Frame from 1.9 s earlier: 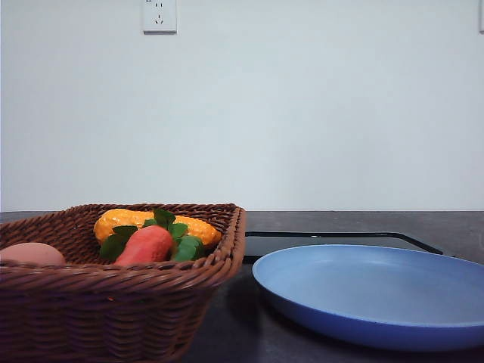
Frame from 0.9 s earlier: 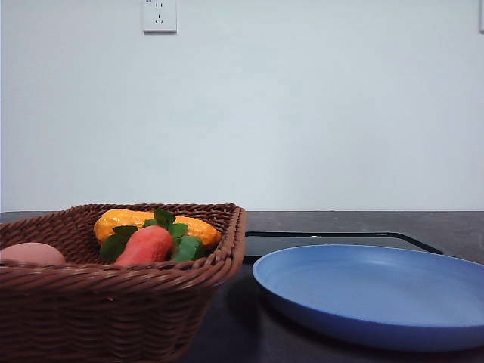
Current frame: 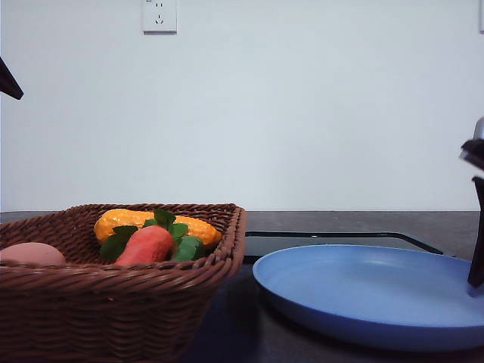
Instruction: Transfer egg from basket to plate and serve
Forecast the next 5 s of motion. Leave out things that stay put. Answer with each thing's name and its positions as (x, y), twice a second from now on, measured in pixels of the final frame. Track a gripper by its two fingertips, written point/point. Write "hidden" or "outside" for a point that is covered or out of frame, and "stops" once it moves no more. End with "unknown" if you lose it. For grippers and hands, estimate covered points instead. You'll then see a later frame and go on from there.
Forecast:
brown egg: (32, 262) (32, 262) (32, 262) (32, 262) (32, 262) (36, 265) (73, 224) (175, 155) (310, 76) (335, 127) (350, 166)
blue plate: (388, 296) (388, 293) (400, 249) (413, 208) (415, 199) (415, 199) (412, 197) (389, 190) (356, 180) (353, 178) (356, 186)
robot's left gripper: outside/(19, 100) outside/(20, 99) (12, 121)/(43, 92) (32, 162)/(68, 144) (33, 246)/(69, 246) (37, 288)/(66, 293) (47, 280)/(56, 282) (184, 89)/(193, 85) (325, 49)/(336, 40) (343, 167)/(357, 162) (327, 172)/(381, 154)
robot's right gripper: (470, 274)/outside (470, 291)/(470, 291) (476, 243)/(476, 243) outside outside outside outside (470, 173)/(470, 173) (432, 172)/(432, 172) (431, 173)/(431, 173) (436, 178)/(436, 178)

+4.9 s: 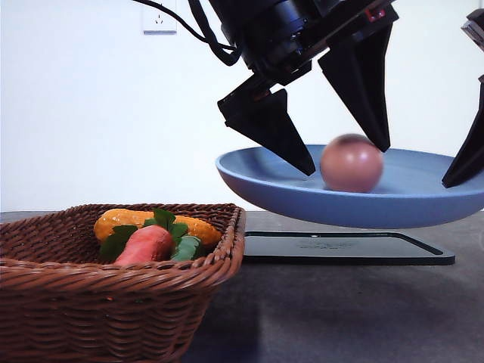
brown egg: (352, 164) (338, 175) (324, 195) (318, 222) (317, 230) stops
blue plate: (358, 186) (342, 189) (327, 202) (324, 226) (327, 234) stops
robot's left gripper: (327, 171)/(381, 154) (245, 122)/(289, 110) (168, 1)/outside outside outside outside outside (44, 47)/(44, 47) (29, 101)/(29, 101) (23, 85)/(23, 85) outside
robot's right gripper: (436, 177)/(436, 177) (427, 209)/(427, 209) (383, 195)/(383, 195) (379, 234)/(379, 234) (377, 230)/(394, 241) (403, 139)/(403, 139) (427, 43)/(427, 43) (413, 30)/(413, 30) (423, 79)/(423, 79) stops

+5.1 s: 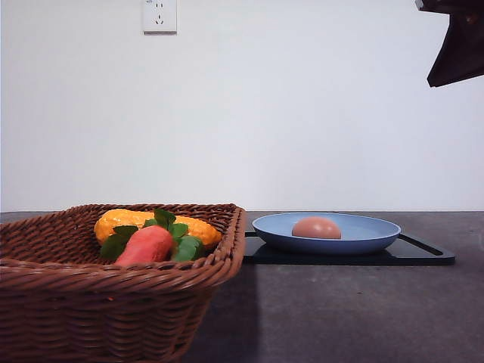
robot's right gripper: (422, 76)/(422, 76) (422, 76)/(422, 76) (422, 76)/(422, 76) (422, 76)/(422, 76) (468, 8)/(468, 8) outside outside outside outside outside outside

